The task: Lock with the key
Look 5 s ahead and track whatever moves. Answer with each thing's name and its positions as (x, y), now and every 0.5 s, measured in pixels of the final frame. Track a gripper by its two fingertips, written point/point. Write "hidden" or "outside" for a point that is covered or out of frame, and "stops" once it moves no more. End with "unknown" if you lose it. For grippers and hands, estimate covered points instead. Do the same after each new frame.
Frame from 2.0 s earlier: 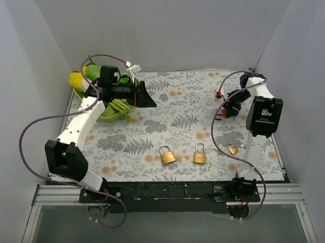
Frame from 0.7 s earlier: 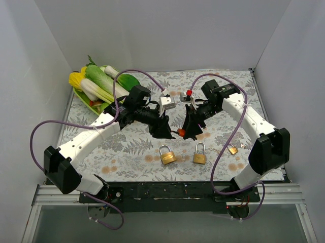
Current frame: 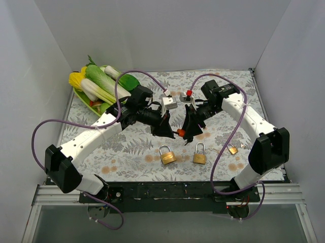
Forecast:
orange padlock: (180, 133) (175, 129) (175, 120) (174, 119) (173, 120) (173, 121) (173, 121) (173, 120) (175, 122) (177, 124) (176, 128)
black-headed keys on a ring: (187, 140) (186, 134) (186, 123) hidden hidden hidden (187, 130) (187, 130) hidden hidden (189, 139)
robot's left gripper: (174, 135)/(174, 136) (165, 124)/(166, 124) (169, 121)/(169, 122) (169, 119)/(169, 120) (167, 120)/(167, 120) (164, 119)/(165, 122) (163, 121)/(164, 123) (164, 121)/(164, 122) (167, 124)/(168, 125) (169, 125)/(170, 125) (169, 128)/(169, 129)
robot's right gripper: (182, 137)/(181, 132) (187, 128)/(186, 118) (182, 126)/(181, 111) (175, 124)/(175, 120) (173, 126)/(173, 123) (173, 127)/(172, 123) (173, 127)/(173, 124) (173, 126)/(173, 123) (175, 128)/(175, 125) (176, 130)/(176, 127) (176, 134)/(175, 131)

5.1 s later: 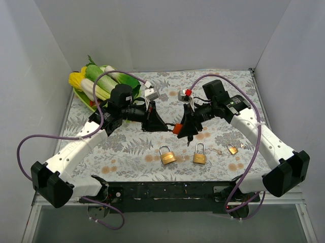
orange padlock: (176, 128) (176, 131) (178, 131) (174, 132) (169, 129) (168, 124) (173, 116) (174, 101) (166, 92) (161, 94) hidden
black-headed keys on a ring: (189, 139) (190, 141) (191, 138) hidden hidden (183, 127) hidden hidden (175, 108) (169, 108) (169, 107)
robot's left gripper: (169, 129)/(169, 130) (169, 132)/(169, 133) (171, 133)/(171, 133) (172, 137)/(172, 138) (172, 139)/(172, 140) (165, 127)/(165, 128) (155, 106)/(162, 115) (152, 108)/(157, 100) (162, 101)/(165, 90) (165, 98)/(167, 88) (165, 97)/(167, 90)
robot's right gripper: (176, 136)/(175, 132) (176, 138)/(175, 135) (177, 138)/(177, 134) (174, 139)/(173, 136) (170, 136)/(169, 133) (170, 127)/(169, 123) (173, 125)/(172, 121) (172, 102)/(175, 99) (165, 96)/(168, 93) (159, 97)/(163, 94) (159, 96)/(163, 93)

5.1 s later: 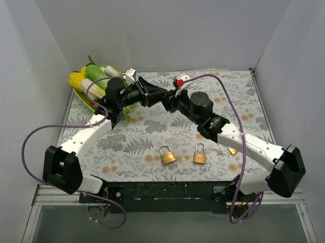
orange padlock: hidden (154, 96) (155, 100) (155, 102) (151, 101) (125, 98) (111, 109) (108, 119) (110, 124) (114, 131) (124, 148)
black-headed keys on a ring: (169, 107) (165, 102) (166, 107) (166, 110) (167, 112) (163, 124) (148, 149) (144, 159) stops
robot's left gripper: (166, 96)/(167, 91) (160, 97)/(162, 91) (160, 101)/(162, 95) (160, 103)/(162, 97) (157, 102)/(159, 96) (127, 99)/(131, 93) (107, 112)/(113, 108) (110, 120)/(115, 117) (110, 125)/(115, 123) (116, 131)/(122, 131) (124, 149)/(129, 152)
robot's right gripper: (159, 96)/(163, 93) (159, 106)/(169, 97) (164, 106)/(170, 100) (164, 106)/(165, 105) (165, 106)/(165, 106) (161, 119)/(161, 119) (141, 154)/(141, 154) (142, 159)/(142, 159) (142, 156)/(142, 156) (141, 156)/(142, 149) (158, 128)/(163, 118)

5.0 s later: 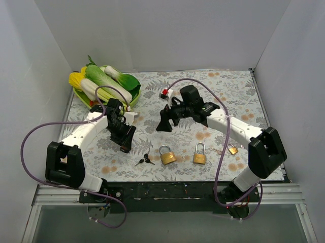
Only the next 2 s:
orange padlock: (125, 147) (120, 159) (122, 158) stops
robot's left gripper: (124, 146)/(130, 149) (118, 160)/(124, 163) (121, 159)/(127, 162) (117, 158)/(130, 164) (127, 121)/(141, 127)
robot's right gripper: (156, 129)/(161, 120) (162, 128)/(168, 119) (164, 126)/(169, 118) (166, 127)/(171, 118) (183, 116)/(192, 107)

